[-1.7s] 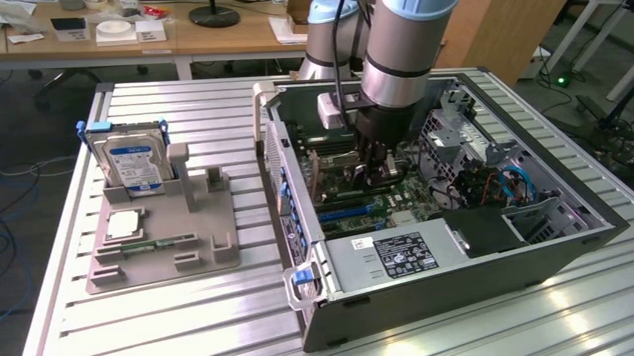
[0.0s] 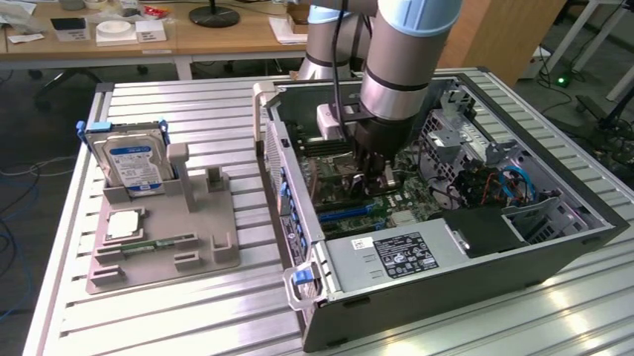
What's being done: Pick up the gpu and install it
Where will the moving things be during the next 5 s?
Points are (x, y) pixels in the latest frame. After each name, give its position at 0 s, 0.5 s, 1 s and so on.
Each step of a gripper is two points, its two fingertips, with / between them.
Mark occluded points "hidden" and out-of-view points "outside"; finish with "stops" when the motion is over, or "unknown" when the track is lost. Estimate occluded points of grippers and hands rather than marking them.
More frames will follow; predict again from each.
graphics card: (355, 183) (352, 186) (350, 189) (349, 190) (348, 191) stops
gripper: (361, 189)/(365, 198) (358, 192)/(362, 200) (357, 195)/(361, 203) (356, 196)/(359, 205) (354, 199)/(357, 207) stops

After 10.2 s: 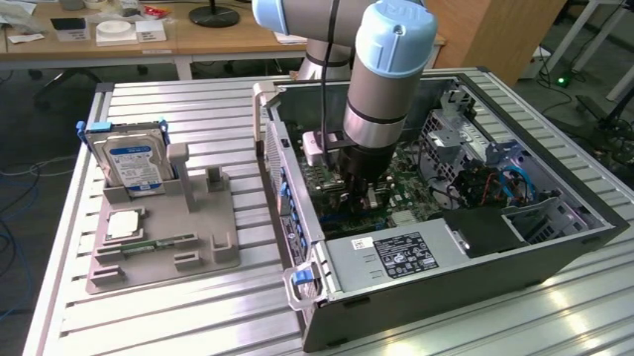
gripper: (349, 206)/(352, 215) (349, 206)/(352, 215) (349, 206)/(352, 215) (348, 207)/(352, 216) (348, 207)/(352, 216) (348, 207)/(352, 216) (348, 206)/(352, 216) (348, 200)/(354, 216) (350, 195)/(356, 210) (352, 190)/(358, 205) (354, 185)/(360, 201)

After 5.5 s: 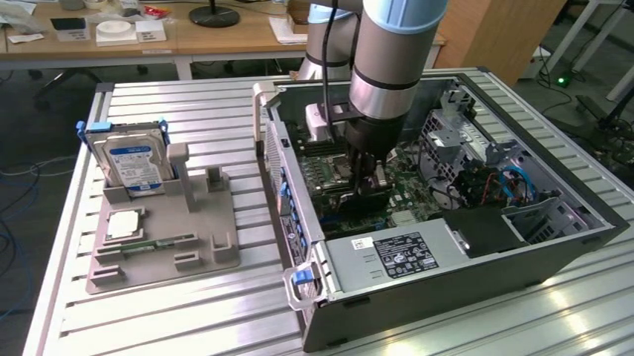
gripper: (355, 187)/(359, 199) (356, 191)/(357, 194) (357, 193)/(357, 193) (357, 193)/(357, 193) (357, 193)/(357, 193) (356, 193)/(356, 193) (353, 193)/(353, 193) (352, 191)/(352, 191) (350, 189)/(350, 190) (345, 191)/(345, 191) (339, 192)/(339, 192)

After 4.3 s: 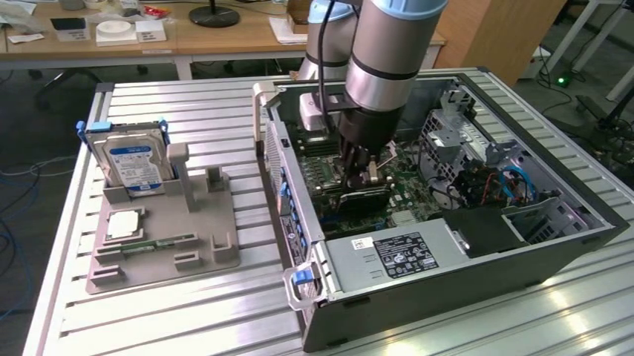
gripper: (347, 190)/(348, 190) (341, 192)/(341, 192) (334, 192)/(334, 192) (325, 193)/(325, 193) (316, 192)/(317, 192) (314, 192)/(314, 192) (317, 193)/(317, 193) (313, 191)/(313, 191) stops

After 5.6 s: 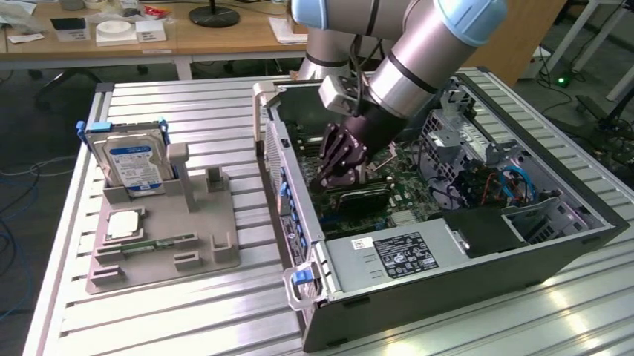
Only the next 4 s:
gripper: (315, 191)/(316, 191) (320, 190)/(320, 191) (321, 187)/(321, 187) (324, 187)/(325, 187) (328, 187)/(328, 188) (331, 187)/(331, 187) stops

